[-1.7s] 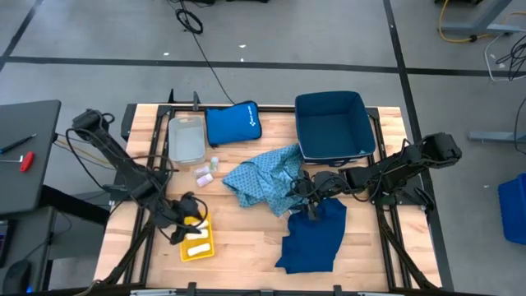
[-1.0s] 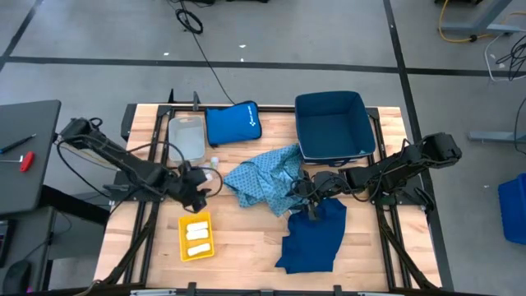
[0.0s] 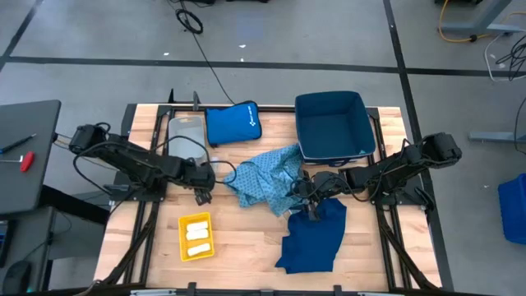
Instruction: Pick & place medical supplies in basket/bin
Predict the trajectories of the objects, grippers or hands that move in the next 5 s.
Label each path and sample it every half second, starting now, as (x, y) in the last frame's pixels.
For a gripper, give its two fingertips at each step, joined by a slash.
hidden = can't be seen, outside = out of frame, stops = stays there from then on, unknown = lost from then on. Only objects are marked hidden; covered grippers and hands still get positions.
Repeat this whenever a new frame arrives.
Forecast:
white pill bottle: hidden (230, 179) (238, 169) (224, 137) (202, 135) (196, 140) hidden hidden hidden hidden hidden
robot's left gripper: (203, 180)/(206, 186) (221, 181)/(223, 188) (240, 167)/(241, 175) (222, 136)/(228, 141) (195, 130)/(202, 133) (190, 140)/(198, 143) (192, 138)/(202, 143) (217, 149)/(223, 157) (212, 161)/(219, 167) (210, 161)/(217, 166) (216, 164)/(222, 168)

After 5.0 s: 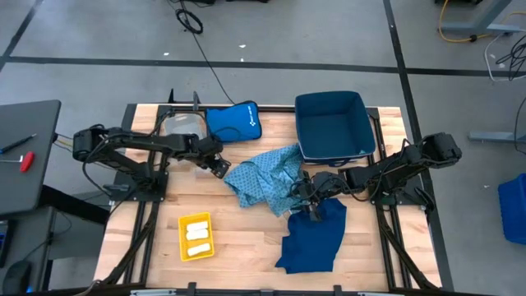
robot's left gripper: (216, 164)/(222, 168) (218, 167)/(222, 174) (224, 163)/(225, 171) (221, 167)/(225, 172) (220, 169)/(225, 174) (220, 172)/(224, 177) (221, 174)/(225, 178) (226, 175)/(227, 176) (222, 175)/(226, 183) (221, 174)/(225, 182) (221, 165)/(225, 171)

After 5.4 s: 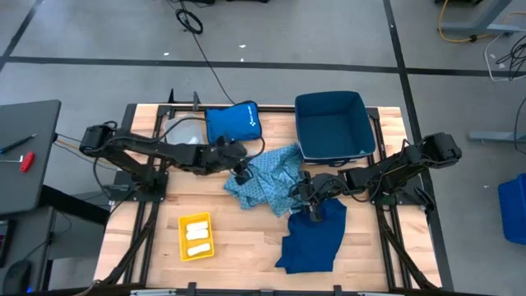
small bottle with green label: hidden (237, 140) (201, 128) (199, 135) (197, 140) hidden hidden hidden hidden hidden hidden
robot's left gripper: (247, 150)/(251, 157) (239, 135)/(244, 140) (201, 125)/(208, 127) (191, 129)/(198, 130) (195, 135)/(202, 137) (200, 130)/(212, 134) (217, 125)/(226, 133) (223, 170)/(223, 180) (214, 172)/(214, 183) (208, 168)/(213, 178) (202, 168)/(208, 178)

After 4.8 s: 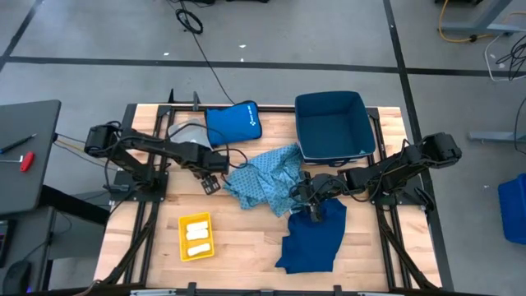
clear bottle with white cap: hidden hidden hidden hidden (243, 167) (227, 155) (205, 139) (198, 140) stops
robot's left gripper: (205, 170)/(210, 180) (204, 168)/(210, 178) (205, 170)/(211, 180) (208, 174)/(211, 180) (236, 167)/(239, 174) (233, 150)/(237, 156) (202, 136)/(209, 139) (194, 141)/(201, 144) (194, 143)/(201, 146) (193, 141)/(203, 147) (211, 130)/(220, 138)

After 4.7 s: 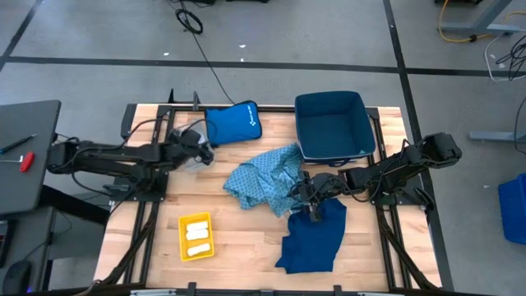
light blue patterned gown: (268, 178) (268, 178) (268, 178) (268, 178) (268, 178) (265, 179) (259, 182) (263, 183) (273, 176) (290, 159) (308, 140)
robot's left gripper: (198, 136)/(208, 142) (221, 136)/(227, 147) (222, 158)/(224, 171) (216, 158)/(217, 170) stops
robot's right gripper: (290, 209)/(287, 198) (286, 208)/(284, 196) (282, 203)/(280, 191) (281, 194)/(280, 181) (284, 189)/(283, 177) (280, 194)/(279, 182) (272, 198)/(271, 191) (273, 195)/(273, 194) (278, 171)/(278, 171) (288, 150)/(288, 149) (304, 123)/(304, 123)

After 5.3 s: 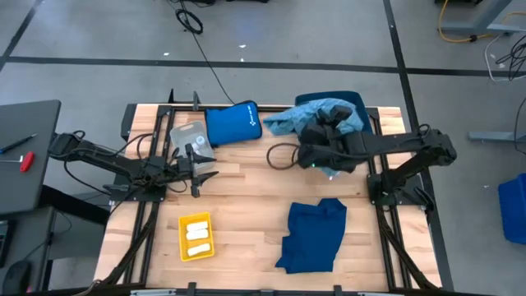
light blue patterned gown: (319, 129) (338, 125) (332, 133) (329, 134) (326, 135) stops
dark blue folded garment: (313, 237) (313, 237) (313, 237) (313, 237) (313, 237) (313, 237) (313, 237) (312, 234) (308, 227) (304, 220) (310, 216)
robot's right gripper: (318, 110)/(318, 110) (336, 100)/(337, 100) (328, 123)/(329, 122) (315, 137)/(321, 128) (312, 134)/(318, 123) (309, 141)/(313, 129) (308, 194)/(308, 181) (316, 255)/(314, 241) (312, 259)/(310, 245) (303, 241)/(301, 228) (302, 235)/(302, 235)

